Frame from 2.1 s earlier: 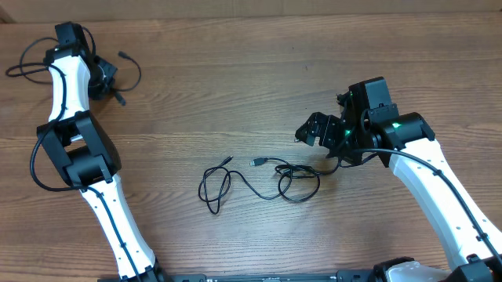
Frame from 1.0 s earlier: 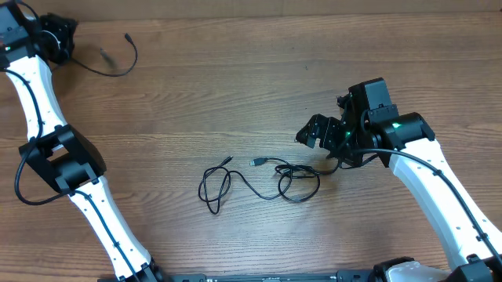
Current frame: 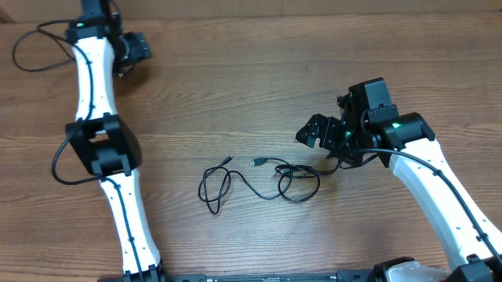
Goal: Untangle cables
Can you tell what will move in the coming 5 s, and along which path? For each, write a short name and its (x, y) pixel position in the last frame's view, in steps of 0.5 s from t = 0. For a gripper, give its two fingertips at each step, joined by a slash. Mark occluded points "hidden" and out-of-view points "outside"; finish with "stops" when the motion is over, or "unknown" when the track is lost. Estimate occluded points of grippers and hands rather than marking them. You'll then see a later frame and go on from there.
black knotted USB cable: (242, 182) (242, 182) (242, 182) (242, 182) (242, 182) (242, 182) (248, 161) (258, 127) (279, 80) hidden hidden
black cable with slim silver plugs: (307, 172) (307, 172) (307, 172) (307, 172) (307, 172) (307, 172) (301, 162) (289, 147) (293, 140) (279, 148) (259, 158)
robot's left gripper: (122, 67)/(150, 54) (109, 70)/(144, 54) (130, 56)/(167, 42) (169, 112)/(214, 109) (201, 175)/(236, 179) (211, 198)/(235, 202) (224, 192)/(224, 192) (247, 119)/(248, 119) (281, 84)/(281, 84) (283, 68)/(283, 69) (213, 52)/(213, 52)
robot's right gripper: (300, 138)/(330, 152) (301, 144)/(334, 157) (314, 148)/(349, 161) (315, 153)/(350, 164) (314, 150)/(350, 160) (313, 141)/(347, 150) (312, 138)/(347, 147) (294, 143)/(326, 145) (287, 133)/(319, 136) (299, 135)/(334, 143) (311, 134)/(347, 145)

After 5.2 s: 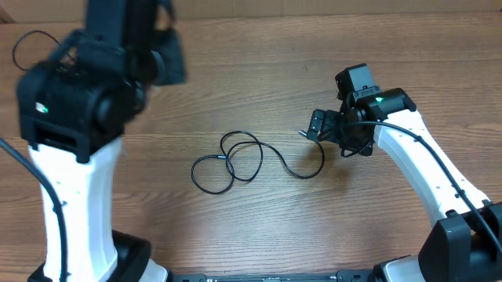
black knotted USB cable: hidden hidden (17, 88) (24, 98) (39, 104) (50, 106) (53, 107) (60, 102) (60, 101) (61, 87) (68, 62)
robot's left gripper: (156, 50)/(156, 50) (31, 55)/(31, 55) (31, 65)/(32, 65) (24, 98)/(24, 98) (25, 107)/(29, 106) (60, 95)/(88, 83) (60, 106)/(92, 93) (46, 125)/(69, 108) (65, 111)/(65, 111) (40, 77)/(40, 76) (54, 51)/(55, 50)

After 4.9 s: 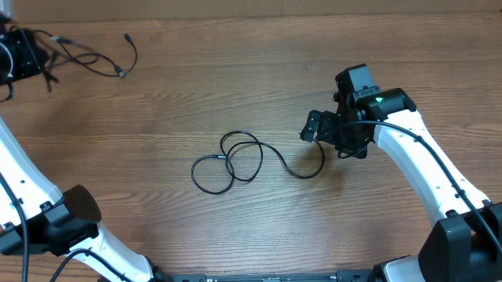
black knotted USB cable: (63, 61) (88, 67) (76, 87) (64, 105) (64, 105) (55, 109) (47, 112) stops
robot's left gripper: (50, 53)/(50, 53) (72, 63)/(72, 63) (50, 92)/(50, 92) outside/(32, 107) (32, 91)/(58, 86) (44, 121)/(75, 108) (30, 133)/(60, 118) (58, 113)/(83, 102) (82, 99)/(111, 95) (90, 105)/(116, 101) (105, 106)/(133, 103)

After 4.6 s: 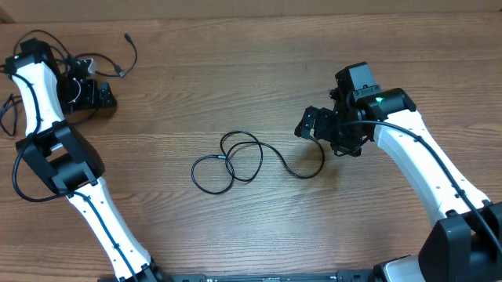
black knotted USB cable: (45, 112) (49, 111) (51, 111) (57, 112) stops
robot's left gripper: (91, 106)/(118, 102) (108, 104)/(137, 102) (113, 109)/(141, 106) (119, 110)/(145, 106) (114, 75)/(141, 70) (148, 78)/(167, 64) (182, 78)/(215, 72) (168, 131)/(211, 126) (212, 151)/(243, 147) (221, 168)/(246, 162) (225, 159)/(240, 154)

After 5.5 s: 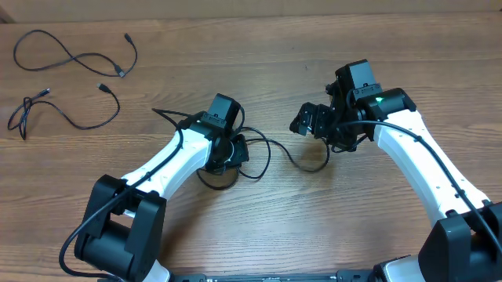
black cable with slim silver plugs: (258, 158) (265, 113) (264, 83) (264, 98) (269, 120) (268, 160) (267, 170) (267, 170) (267, 170) (271, 163) (288, 131)
robot's left gripper: (239, 162)/(239, 162) (254, 111)/(254, 111) (254, 94)/(254, 94) (245, 97)/(245, 97) (274, 111)/(277, 112) (275, 113)/(281, 114) (240, 114)/(268, 117) (216, 107)/(261, 108) (198, 104)/(242, 99) (194, 107)/(236, 99) (222, 108)/(259, 115)
robot's right gripper: (294, 128)/(327, 140) (294, 130)/(327, 141) (283, 128)/(313, 139) (268, 129)/(287, 137) (272, 121)/(295, 133) (299, 130)/(330, 143) (294, 134)/(325, 148) (272, 166)/(307, 168) (282, 170)/(311, 174) (289, 165)/(289, 165) (304, 64)/(304, 64)

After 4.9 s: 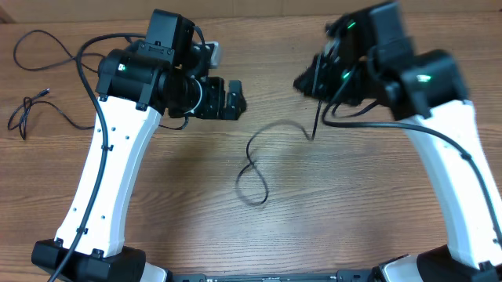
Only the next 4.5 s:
black cable with slim silver plugs: (281, 136) (315, 108) (303, 102) (297, 108) (302, 100) (312, 99) (320, 96) (322, 97) (323, 99) (323, 103)
robot's left gripper: (209, 108)/(249, 108) (266, 102)/(288, 131) (310, 99)/(323, 142) (317, 81)/(329, 119) (317, 83)/(327, 105) (326, 78)/(335, 102) (335, 79)/(341, 96) (340, 83)/(344, 104) (346, 81)/(348, 96) (349, 88)/(349, 89)
robot's right gripper: (299, 79)/(299, 79) (315, 47)/(315, 47) (307, 21)/(307, 21) (300, 16)/(300, 16) outside outside outside outside outside outside

